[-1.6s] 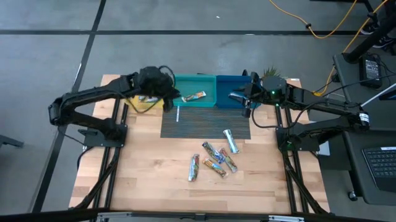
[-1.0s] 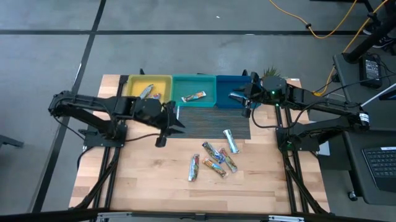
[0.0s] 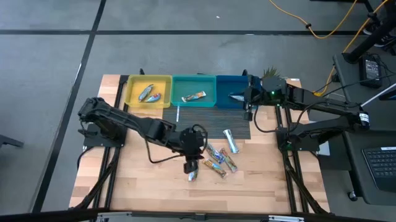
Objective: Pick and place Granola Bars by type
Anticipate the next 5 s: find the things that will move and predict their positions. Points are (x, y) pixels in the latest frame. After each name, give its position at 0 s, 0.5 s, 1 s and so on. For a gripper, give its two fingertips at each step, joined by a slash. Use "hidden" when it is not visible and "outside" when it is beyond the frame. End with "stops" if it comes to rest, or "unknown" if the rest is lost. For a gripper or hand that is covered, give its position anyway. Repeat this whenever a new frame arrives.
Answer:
green and brown granola bar: (194, 168) (194, 168) (194, 168) (192, 166) (194, 166) (198, 144) (183, 118) (156, 90) (143, 82) (138, 88) (137, 91)
robot's left gripper: (202, 153)/(203, 158) (200, 160)/(204, 166) (193, 159)/(200, 165) (192, 157)/(199, 162) (195, 162)/(196, 163) (205, 134)/(206, 135) (182, 103)/(182, 104) (151, 73)/(152, 74) (147, 73)/(148, 73) (137, 85)/(138, 86) (138, 85)/(140, 87)

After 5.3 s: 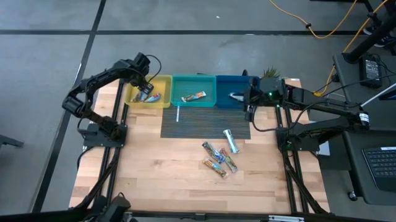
silver granola bar: (231, 141) (231, 141) (231, 141) (231, 141) (231, 141) (230, 141) (223, 128) (217, 121) (214, 118) (212, 104) (208, 83)
robot's left gripper: (138, 84)/(143, 87) (146, 72)/(151, 76) (151, 71)/(156, 75) (154, 73)/(158, 78) (155, 74)/(159, 79) stops
robot's right gripper: (232, 103)/(233, 95) (236, 120)/(237, 110) (230, 132)/(236, 124) (227, 142)/(237, 136) (229, 144)/(237, 138) (228, 142)/(230, 140) (226, 138)/(226, 137) (218, 121)/(218, 121) (214, 123)/(214, 122) (214, 103)/(214, 102) (209, 84)/(209, 83)

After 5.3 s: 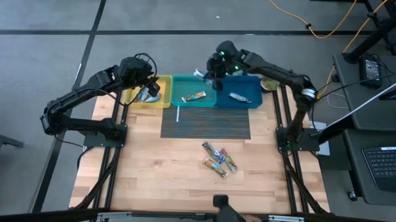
silver granola bar: (203, 76) (201, 83) (200, 89) stops
robot's right gripper: (204, 77)/(204, 77) (201, 84)/(201, 84) (201, 88)/(201, 87) (201, 89)/(202, 86) (207, 96)/(208, 93) (229, 126)/(230, 123) (227, 149)/(230, 144) (225, 160)/(234, 151) (226, 165)/(235, 156) (226, 166)/(234, 158) (230, 162)/(232, 160)

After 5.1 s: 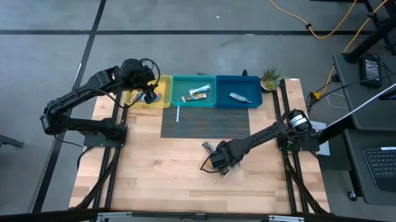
green and red granola bar: (231, 158) (219, 147) (205, 119) (193, 97) (188, 94) (187, 92) (186, 90) hidden hidden hidden hidden
robot's left gripper: (155, 80)/(158, 85) (154, 80)/(157, 86) (174, 85)/(175, 92) (180, 85)/(179, 95) (192, 86)/(191, 98) (194, 86)/(194, 95) (194, 89)/(194, 90) (194, 90)/(194, 91) (192, 94)/(192, 95) (166, 85)/(167, 86) (157, 79)/(157, 80)
robot's right gripper: (232, 161)/(233, 160) (237, 143)/(238, 142) (207, 116)/(208, 114) (195, 101)/(195, 99) (191, 97)/(192, 95) (191, 98)/(191, 96) (191, 99)/(191, 95) (196, 101)/(197, 92) (216, 92)/(219, 81) (227, 100)/(230, 91) (231, 92)/(234, 83)

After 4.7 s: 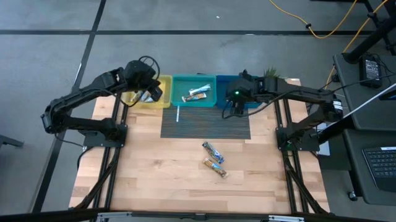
green and red granola bar: hidden (152, 88) (157, 89) (160, 91) stops
robot's left gripper: (160, 83)/(160, 83) (155, 80)/(156, 80) (159, 85)/(159, 86) (166, 88)/(167, 88) (163, 78)/(167, 82) (161, 70)/(166, 75) (165, 79)/(169, 84) (167, 84)/(169, 89) (167, 89)/(169, 95) stops
robot's right gripper: (230, 100)/(232, 91) (231, 91)/(234, 82) (231, 92)/(234, 83) (231, 93)/(235, 84) (231, 93)/(234, 84) (231, 92)/(234, 83) (229, 117)/(229, 109) (227, 137)/(223, 128) (220, 150)/(218, 138) (206, 151)/(211, 139) (206, 151)/(213, 140)

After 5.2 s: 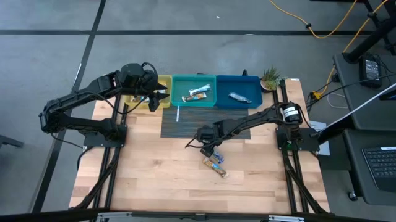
green and blue granola bar: (214, 152) (216, 147) (220, 127) (224, 105) (231, 90) (238, 75) (242, 70) (243, 79) (244, 88) (242, 90) (239, 91)
robot's right gripper: (206, 149)/(213, 140) (211, 144)/(212, 142) (209, 118)/(210, 115) (223, 89)/(224, 87) (234, 66)/(235, 65) (235, 58)/(236, 56) (235, 57)/(236, 56) (233, 85)/(234, 84) (237, 84)/(237, 82) (237, 85)/(237, 83) (237, 83)/(240, 78)

